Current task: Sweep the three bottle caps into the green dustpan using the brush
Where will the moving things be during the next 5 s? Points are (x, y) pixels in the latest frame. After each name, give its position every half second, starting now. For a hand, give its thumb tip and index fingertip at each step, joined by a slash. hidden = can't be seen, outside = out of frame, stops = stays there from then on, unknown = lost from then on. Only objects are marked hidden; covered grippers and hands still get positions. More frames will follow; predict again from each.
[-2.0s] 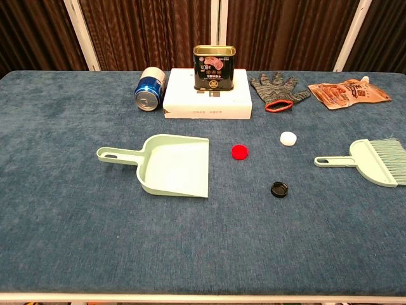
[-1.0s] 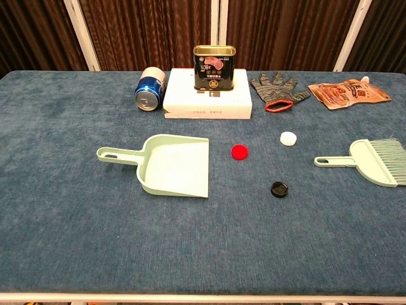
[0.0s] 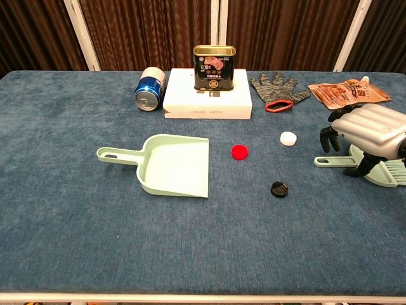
green dustpan: (167, 165) (167, 165) (167, 165) (167, 165) (167, 165) (167, 165) (167, 164) (167, 164) (167, 163) (158, 162) (161, 162)
green hand brush: (374, 163) (374, 162) (374, 161) (389, 102) (397, 82) (400, 91) (400, 96) (400, 100) (392, 112) (338, 124) (291, 135)
left robot hand: outside outside outside (0, 135)/(18, 107) (39, 148)/(58, 120) (90, 166)/(104, 144) (107, 162)/(119, 143) (112, 163)/(122, 147) (113, 162)/(120, 147) (104, 156)/(111, 143) (108, 154)/(115, 142)
right robot hand: (344, 172)/(327, 151) (341, 171)/(328, 154) (338, 165)/(327, 152) (358, 91)/(350, 73) (369, 65)/(362, 45) (373, 74)/(367, 54) (372, 79)/(367, 60) (372, 83)/(367, 64) (362, 93)/(356, 74) (311, 109)/(303, 93) (264, 123)/(256, 109)

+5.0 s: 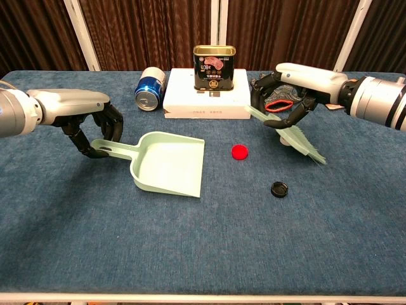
green dustpan: (161, 162) (163, 163) (165, 163) (166, 159) (170, 158) (176, 160) (176, 164) (176, 168) (179, 169) (181, 171) (186, 170)
green hand brush: (291, 135) (259, 153) (275, 152) (293, 161) (244, 154) (205, 146) (211, 141) (263, 159) (266, 175) (214, 160) (187, 145)
red bottle cap: (239, 152) (237, 153) (237, 152) (237, 152) (232, 153) (207, 158) (191, 164) (192, 168) (194, 170) (196, 171) (190, 170)
white bottle cap: (287, 139) (254, 159) (246, 165) (246, 165) (240, 165) (214, 172) (198, 180) (198, 185) (201, 187) (202, 187) (196, 188)
black bottle cap: (279, 189) (278, 191) (275, 194) (275, 194) (275, 194) (273, 195) (273, 195) (273, 195) (260, 196) (227, 199) (209, 199)
left robot hand: (108, 154)/(115, 142) (110, 155)/(118, 143) (112, 155)/(119, 143) (113, 150)/(121, 138) (119, 150)/(126, 138) (124, 151)/(131, 139) (124, 154)/(131, 142) (123, 156)/(131, 144) (125, 157)/(134, 145) (128, 157)/(136, 145) (132, 157)/(140, 145)
right robot hand: (264, 123)/(256, 109) (234, 140)/(223, 123) (252, 135)/(240, 115) (269, 145)/(257, 124) (218, 137)/(209, 119) (179, 125)/(173, 106) (187, 115)/(181, 94) (243, 134)/(235, 111) (245, 154)/(235, 132) (190, 139)/(183, 118) (163, 123)/(157, 102)

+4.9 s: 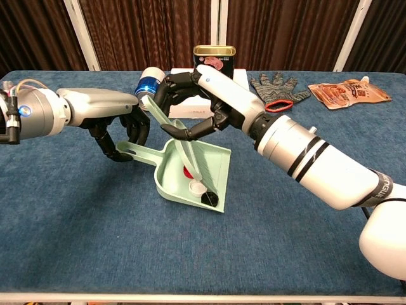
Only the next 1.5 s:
green hand brush: (186, 148) (192, 133) (290, 119) (315, 148)
red bottle cap: (192, 171) (183, 168) stops
white bottle cap: (198, 188) (190, 186) (187, 188) (187, 188)
black bottle cap: (210, 200) (207, 194) (203, 193) (203, 193)
left robot hand: (132, 158)/(140, 146) (133, 154)/(140, 142) (134, 146)/(156, 124) (78, 109)/(99, 77)
right robot hand: (161, 126)/(155, 105) (169, 107)/(164, 86) (267, 98)/(261, 76) (294, 144)/(270, 122)

